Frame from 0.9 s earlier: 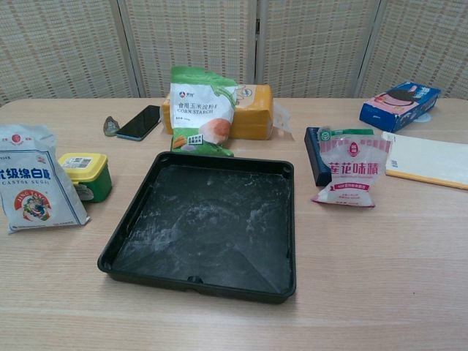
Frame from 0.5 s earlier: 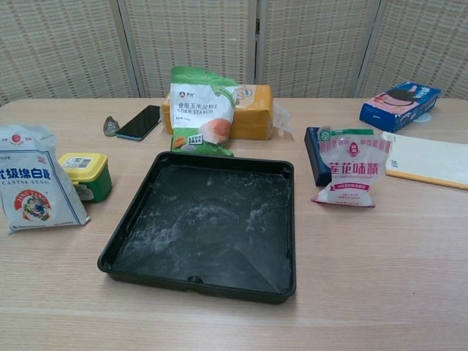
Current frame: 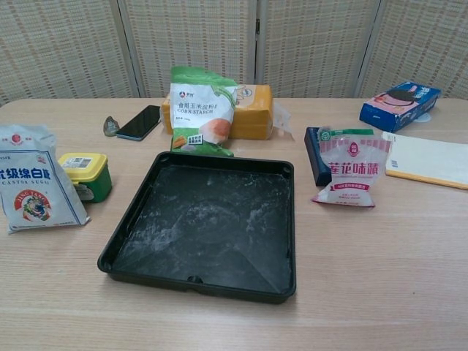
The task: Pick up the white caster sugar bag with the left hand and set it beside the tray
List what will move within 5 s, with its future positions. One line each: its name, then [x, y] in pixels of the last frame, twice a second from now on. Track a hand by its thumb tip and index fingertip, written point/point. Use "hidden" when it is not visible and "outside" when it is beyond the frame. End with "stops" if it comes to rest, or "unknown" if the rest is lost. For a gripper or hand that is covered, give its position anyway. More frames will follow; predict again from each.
white caster sugar bag: [34, 180] [34, 180] [34, 180] [34, 180] [34, 179] [33, 182] [24, 193] [25, 195] [37, 189] [55, 176] [68, 184]
left robot hand: outside outside outside [17, 226]/[1, 189] [29, 227]/[13, 188] [36, 216]/[23, 187] [37, 215]/[23, 191] [31, 224]/[22, 196] [43, 223]/[38, 191] [61, 205]/[58, 172] [65, 203]/[72, 171]

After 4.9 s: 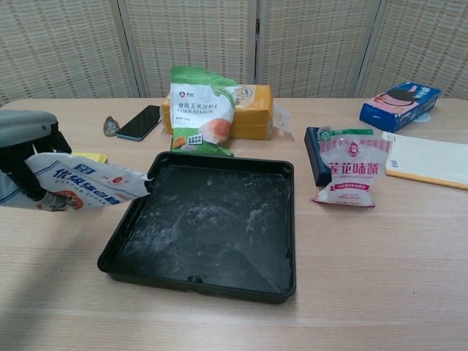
white caster sugar bag: [68, 184] [65, 189] [63, 189] [67, 193] [70, 196] [74, 198] [75, 197] [62, 203] [50, 202] [53, 205] [57, 209]
left robot hand: [66, 203]/[73, 171] [58, 205]/[64, 170] [51, 199]/[56, 168] [49, 194]/[53, 166] [48, 192]/[51, 165] [53, 200]/[58, 170] [77, 220]/[75, 191] [68, 233]/[60, 203] [60, 230]/[47, 202] [50, 214]/[28, 207] [29, 178]/[11, 185]

